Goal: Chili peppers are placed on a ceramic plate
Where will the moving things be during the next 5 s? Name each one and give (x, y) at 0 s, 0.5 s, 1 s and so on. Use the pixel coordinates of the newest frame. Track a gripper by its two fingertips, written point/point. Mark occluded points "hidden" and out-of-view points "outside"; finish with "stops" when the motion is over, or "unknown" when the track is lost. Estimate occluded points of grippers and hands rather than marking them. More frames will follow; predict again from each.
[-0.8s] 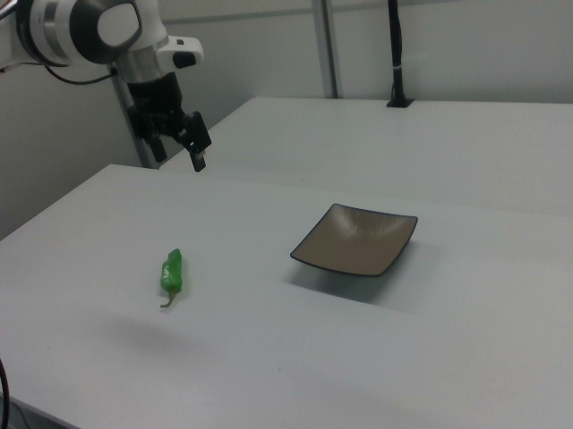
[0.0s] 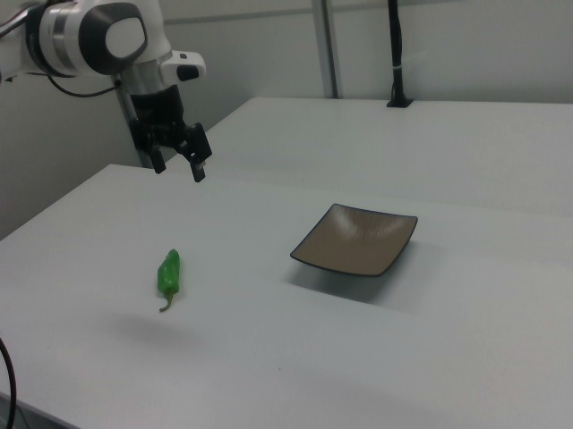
green chili pepper: (169, 276) (169, 276) (169, 276) (169, 276) (169, 276) (169, 276) (167, 276) (165, 276) (185, 248) (207, 219) (228, 189)
gripper: (200, 179)/(164, 172) (201, 185)/(158, 184) (183, 210)/(141, 212) (188, 239)/(148, 241) (185, 253)/(146, 255) (188, 265)/(151, 267) (183, 270)/(148, 272) (176, 279)/(159, 280) (177, 272)/(162, 273) (205, 227)/(190, 227) (240, 196)/(224, 197)

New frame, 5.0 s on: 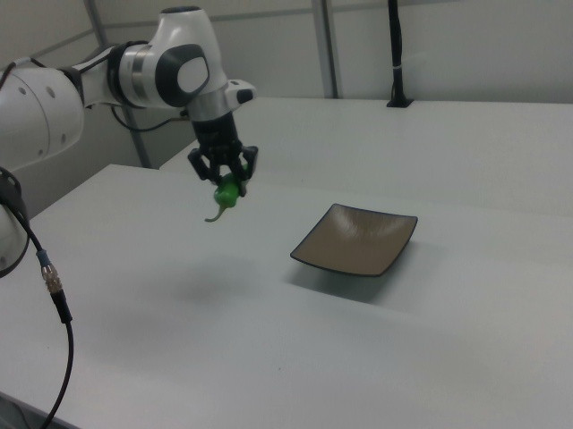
green chili pepper: (229, 188) (282, 196) (334, 205) (343, 216) (349, 227) (355, 237) (356, 238) (358, 240) (360, 240) (363, 240) (365, 240)
gripper: (242, 196)/(226, 196) (304, 195)/(288, 195) (351, 206)/(335, 206) (367, 225)/(351, 225) (368, 235)/(353, 235) (368, 240)/(353, 240) (367, 243)/(352, 243) (375, 240)/(345, 240) (363, 201)/(325, 202) (273, 171)/(233, 165) (205, 176)/(167, 170)

